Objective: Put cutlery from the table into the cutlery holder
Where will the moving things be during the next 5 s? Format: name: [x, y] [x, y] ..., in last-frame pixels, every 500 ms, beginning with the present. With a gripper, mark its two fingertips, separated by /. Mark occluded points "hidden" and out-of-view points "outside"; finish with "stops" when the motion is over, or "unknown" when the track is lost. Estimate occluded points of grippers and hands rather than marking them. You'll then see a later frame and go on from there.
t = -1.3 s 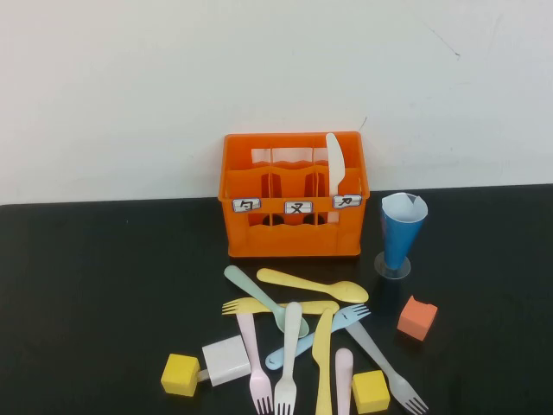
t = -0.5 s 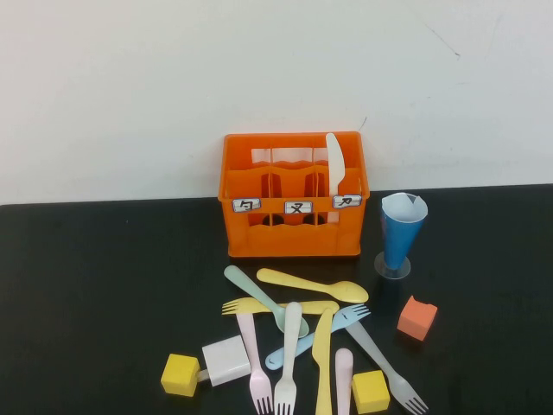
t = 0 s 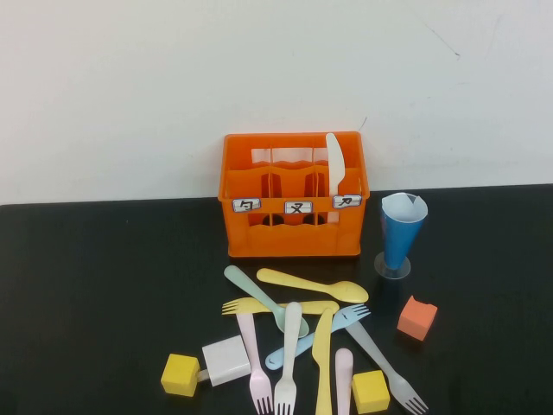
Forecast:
white plastic fork: [288, 363] [288, 363] [288, 363] [288, 363] [288, 363] [287, 361] [281, 348] [275, 335] [275, 351] [276, 371] [275, 380]
light blue plastic fork: [320, 335] [320, 335] [320, 335] [320, 335] [320, 335] [318, 330] [309, 309] [300, 288] [298, 301] [298, 325] [295, 338]
pale green plastic spoon: [270, 303] [270, 303] [270, 303] [270, 303] [270, 303] [267, 302] [256, 297] [244, 291] [239, 285] [240, 279] [241, 277]
yellow plastic spoon: [315, 285] [315, 285] [315, 285] [315, 285] [315, 285] [315, 284] [315, 278] [315, 271] stops
yellow plastic fork: [279, 307] [279, 307] [279, 307] [279, 307] [279, 307] [277, 306] [266, 300] [255, 295] [251, 292] stops
pink plastic fork: [255, 365] [255, 365] [255, 365] [255, 365] [255, 365] [254, 365] [248, 364] [242, 364] stops
white charger plug: [226, 361] [226, 361] [226, 361] [226, 361] [226, 361] [224, 360] [218, 360] [211, 359] stops
yellow cube: [180, 375] [180, 375] [180, 375] [180, 375] [180, 375] [178, 375] [172, 374] [165, 373] stops
robot's left gripper: [10, 395]/[10, 395] [1, 368]/[1, 368] [42, 346]/[42, 346] [152, 330]/[152, 330] [261, 330]/[277, 340] [292, 341]/[319, 351] [290, 343]/[316, 351] [289, 338]/[302, 342] [290, 306]/[303, 310] [290, 359]/[302, 363] [286, 361]/[301, 366]

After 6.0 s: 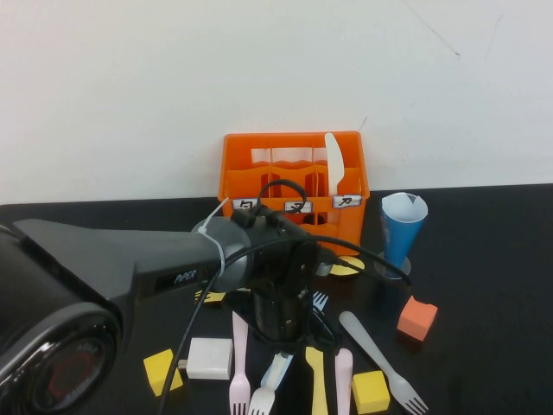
white plastic fork: [272, 378] [273, 374] [273, 374] [268, 376] [260, 374] [283, 303] [302, 202] [280, 118] [267, 114] [271, 145] [276, 176]
light blue plastic fork: [296, 340] [296, 340] [296, 340] [305, 345] [314, 351] stops
robot's left gripper: [292, 355]/[294, 356] [283, 351]/[288, 354] [266, 342]/[291, 350] [275, 335]/[295, 339] [274, 346]/[289, 349] [293, 257]/[307, 262] [332, 160]/[347, 166] [278, 78]/[294, 82] [263, 81]/[277, 84] [289, 107]/[301, 110] [285, 133]/[308, 138]

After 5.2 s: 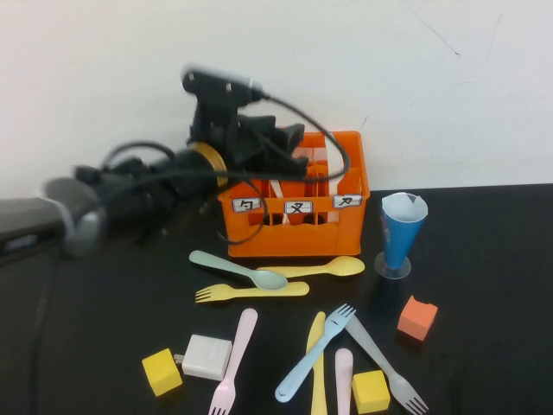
light blue plastic fork: [316, 352] [316, 352] [316, 352] [316, 352] [306, 349] [301, 348] [300, 349] [298, 307] [297, 237] [297, 166] [292, 163]
robot's left gripper: [283, 125]/[307, 130] [302, 226]/[302, 227] [315, 348]/[320, 352] [308, 344]/[333, 366] [302, 344]/[325, 365] [310, 347]/[327, 362] [298, 348]/[315, 363] [296, 348]/[314, 363] [311, 318]/[317, 324] [297, 193]/[306, 197] [308, 130]/[316, 131]

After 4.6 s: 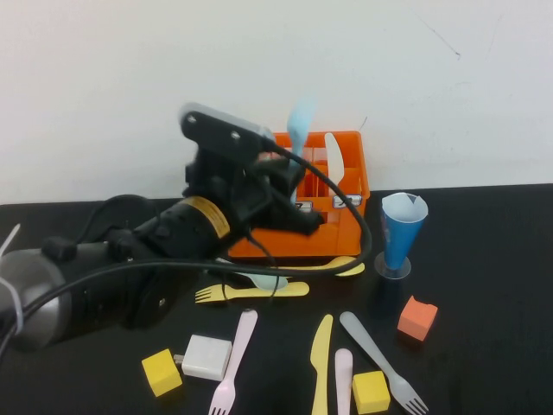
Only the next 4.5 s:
light blue plastic fork: [296, 152] [291, 165] [286, 179] [283, 184] stops
robot's left gripper: [295, 165]/[304, 168] [306, 131]/[314, 133] [293, 130]/[318, 134] [248, 116]/[249, 116] [67, 260]/[68, 260] outside outside outside stops

